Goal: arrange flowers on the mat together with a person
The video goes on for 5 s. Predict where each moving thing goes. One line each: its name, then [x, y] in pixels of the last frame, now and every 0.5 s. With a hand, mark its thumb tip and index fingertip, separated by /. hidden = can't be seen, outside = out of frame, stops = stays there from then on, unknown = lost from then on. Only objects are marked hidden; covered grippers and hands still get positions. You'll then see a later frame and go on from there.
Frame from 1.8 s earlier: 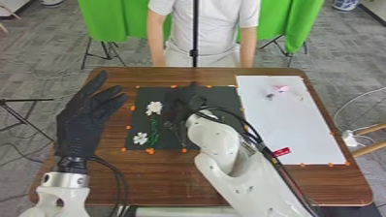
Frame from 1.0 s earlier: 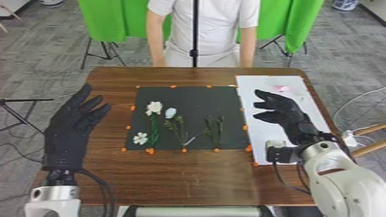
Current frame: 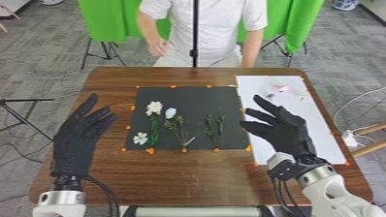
small grey-purple flower: [270, 96] [270, 96] hidden [192, 124] stops
left black-gloved robot hand: [116, 116]/[109, 108] [118, 117]/[110, 108] [118, 116]/[111, 108] [118, 116]/[112, 108] [118, 116]/[112, 108] [119, 116]/[114, 108] [121, 115]/[115, 107] [123, 111]/[116, 104] [123, 108]/[116, 100] [125, 106]/[118, 98] [124, 105]/[117, 97]
right black-gloved robot hand: [240, 124]/[245, 111] [239, 124]/[244, 111] [238, 124]/[243, 112] [236, 127]/[240, 115] [235, 129]/[239, 116] [268, 117]/[267, 107] [301, 106]/[295, 97] [310, 99]/[304, 93] [305, 97]/[300, 91] [300, 101]/[295, 96] [298, 101]/[293, 97]
person's bare hand: [171, 45]/[166, 54] [238, 84]/[243, 88] [270, 95]/[273, 99] [192, 119]/[195, 124] [183, 84]/[185, 93] outside outside outside outside outside outside

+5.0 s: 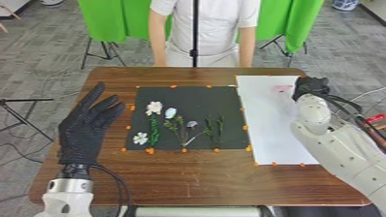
small cream flower: hidden hidden [215, 96] [214, 110] [216, 113] hidden [216, 113] stops
pink flower: [281, 89] [281, 89] [281, 89] [281, 89] [281, 89] [281, 89] [281, 89] [280, 90] [276, 94] [272, 98] [233, 125]
left black-gloved robot hand: [124, 105]/[117, 97] [121, 106]/[115, 98] [120, 105]/[113, 97] [121, 105]/[115, 97] [122, 106]/[116, 98] [120, 108]/[113, 100] [119, 111]/[112, 103] [123, 114]/[116, 107] stops
right black-gloved robot hand: [298, 101]/[293, 97] [291, 90]/[286, 85] [219, 99]/[216, 94] [217, 112]/[214, 107] [217, 116]/[213, 110] [222, 112]/[219, 102] [242, 118]/[242, 106] [255, 138]/[257, 126] [247, 131]/[250, 118] [239, 125]/[244, 111] [236, 121]/[240, 107]
person's bare hand: outside outside outside outside outside outside outside outside outside [269, 93]/[265, 101] [238, 119]/[230, 126]

